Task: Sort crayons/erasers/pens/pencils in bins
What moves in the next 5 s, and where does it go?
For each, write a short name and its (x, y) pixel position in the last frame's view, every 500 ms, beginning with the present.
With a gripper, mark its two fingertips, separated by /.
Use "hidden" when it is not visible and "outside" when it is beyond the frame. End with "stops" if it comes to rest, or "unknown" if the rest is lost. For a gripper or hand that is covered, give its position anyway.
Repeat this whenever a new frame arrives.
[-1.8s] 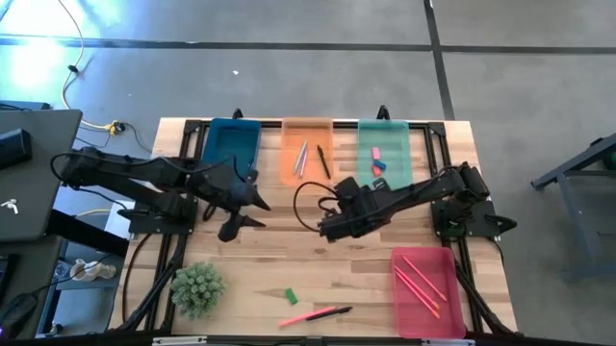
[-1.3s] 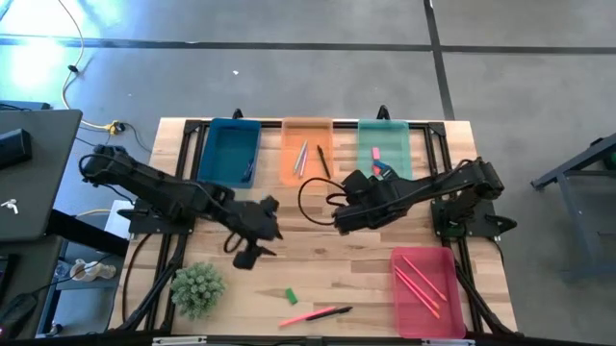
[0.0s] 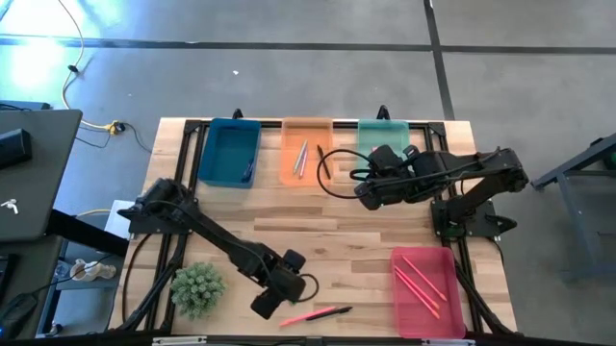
green eraser: hidden hidden hidden hidden hidden hidden (339, 274) (362, 252) hidden hidden hidden
robot's left gripper: (293, 286)/(285, 299) (292, 287)/(283, 298) (294, 288)/(285, 299) (291, 290)/(286, 295) (291, 291)/(288, 295) (307, 281)/(305, 286) (336, 272)/(336, 277) (362, 252)/(362, 257) (376, 230)/(375, 236) (387, 218)/(387, 224) (389, 214)/(389, 220)
robot's right gripper: (370, 172)/(377, 166) (370, 172)/(377, 166) (370, 172)/(377, 166) (370, 172)/(377, 167) (380, 169)/(386, 163) (399, 174)/(404, 168) (408, 196)/(412, 191) (407, 206)/(412, 201) (397, 215)/(404, 212) (385, 221)/(396, 217) (388, 221)/(398, 218)

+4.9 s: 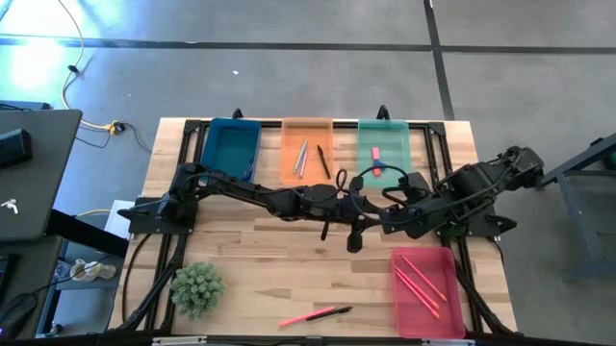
robot's left gripper: (389, 215)/(389, 221) (390, 213)/(390, 219) (390, 212)/(390, 218) (389, 214)/(389, 221) (382, 207)/(382, 223) (363, 180)/(363, 195) (343, 150)/(344, 165) (326, 154)/(327, 167) (323, 156)/(325, 168) (321, 151)/(324, 164) (321, 150)/(324, 162)
robot's right gripper: (387, 221)/(398, 218) (388, 217)/(393, 216) (391, 216)/(391, 216) (391, 216)/(391, 216) (390, 214)/(390, 214) (388, 190)/(388, 190) (395, 151)/(395, 151) (404, 128)/(404, 128) (396, 140)/(396, 140) (380, 160)/(380, 160) (379, 174)/(379, 174)

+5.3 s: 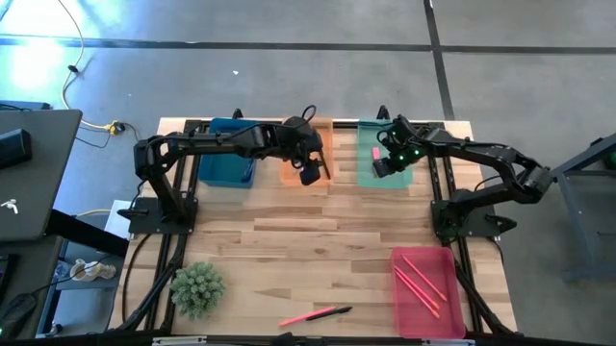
robot's left gripper: (321, 151)/(324, 163) (307, 144)/(311, 156) (290, 133)/(295, 147) (287, 155)/(291, 168) (280, 176)/(283, 188) (260, 183)/(266, 196) (261, 195)/(267, 207) stops
robot's right gripper: (379, 172)/(381, 171) (377, 169)/(382, 167) (362, 159)/(367, 155) (347, 183)/(352, 177) (342, 219)/(346, 212) (348, 258)/(349, 249) (351, 291)/(349, 282) (349, 307)/(347, 298) (347, 318)/(345, 309) stops

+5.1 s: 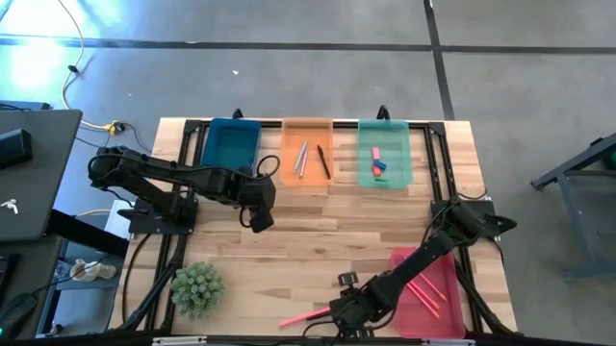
black pen: (329, 313) (329, 313) (330, 314) (329, 311) (326, 304) (315, 292) (302, 278) (294, 264) (293, 260) stops
pink crayon: (307, 316) (305, 312) (300, 300) (296, 285) (293, 274) (292, 269) (291, 265) stops
robot's left gripper: (262, 195)/(267, 207) (262, 195)/(267, 207) (262, 195)/(267, 207) (259, 205)/(262, 218) (253, 220)/(253, 234) (262, 248)/(259, 261) (273, 254)/(267, 267) (285, 252)/(278, 266) (289, 247)/(284, 259) (288, 250)/(287, 252) (288, 249)/(287, 251)
robot's right gripper: (347, 315)/(344, 306) (347, 314)/(346, 306) (349, 310)/(349, 309) (348, 310)/(348, 309) (344, 307)/(344, 306) (330, 304)/(330, 303) (314, 292)/(314, 291) (303, 277)/(304, 276) (295, 266)/(295, 265) (293, 264)/(293, 263) (288, 261)/(291, 257)

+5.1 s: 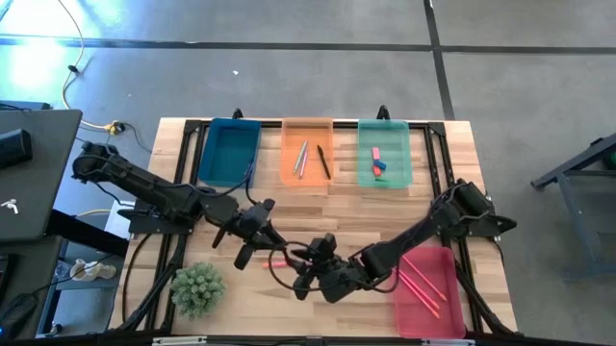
black pen: (288, 258) (267, 214) (252, 177) hidden hidden (230, 160) (234, 164) (240, 167) stops
robot's left gripper: (287, 248)/(287, 249) (271, 215)/(271, 217) (255, 175)/(256, 177) (242, 151)/(243, 152) (232, 148)/(233, 149) (232, 152)/(234, 153) (233, 157)/(235, 158) (229, 154)/(235, 158) (234, 143)/(239, 149) (236, 181)/(239, 188) (239, 213)/(240, 221)
robot's right gripper: (287, 260)/(291, 254) (284, 249)/(291, 242) (280, 227)/(287, 220) (285, 188)/(291, 181) (287, 177)/(292, 169) (291, 170)/(296, 163) (291, 170)/(296, 162) (291, 170)/(296, 162) (295, 172)/(299, 164) (301, 191)/(305, 183) (299, 224)/(303, 215)

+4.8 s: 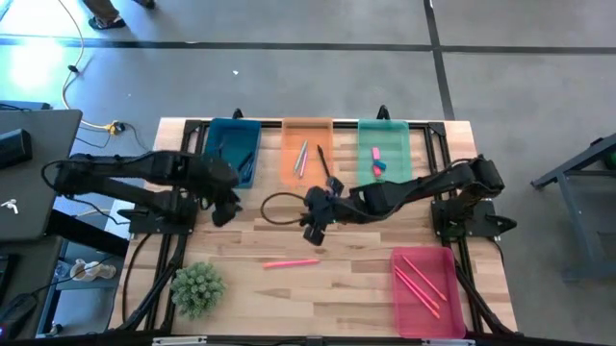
pink crayon: (291, 263) (291, 263) (291, 263) (291, 263) (291, 263) (291, 263) (291, 263) (293, 263) (303, 268) (322, 272) (337, 268)
robot's left gripper: (240, 200)/(242, 207) (234, 222)/(235, 230) (245, 238)/(245, 248) (263, 250)/(264, 262) (266, 254)/(267, 266) (269, 258)/(270, 269) (273, 259)/(273, 263) (274, 264)/(274, 264) (288, 270)/(288, 270) (313, 276)/(313, 277) (328, 269)/(327, 270)
robot's right gripper: (301, 213)/(305, 204) (301, 235)/(304, 226) (316, 237)/(320, 228) (332, 215)/(337, 207) (336, 207)/(342, 199) (337, 207)/(343, 198) (338, 207)/(344, 199) (355, 204)/(361, 195) (370, 235)/(374, 225) (371, 268)/(374, 257) (376, 267)/(378, 255)

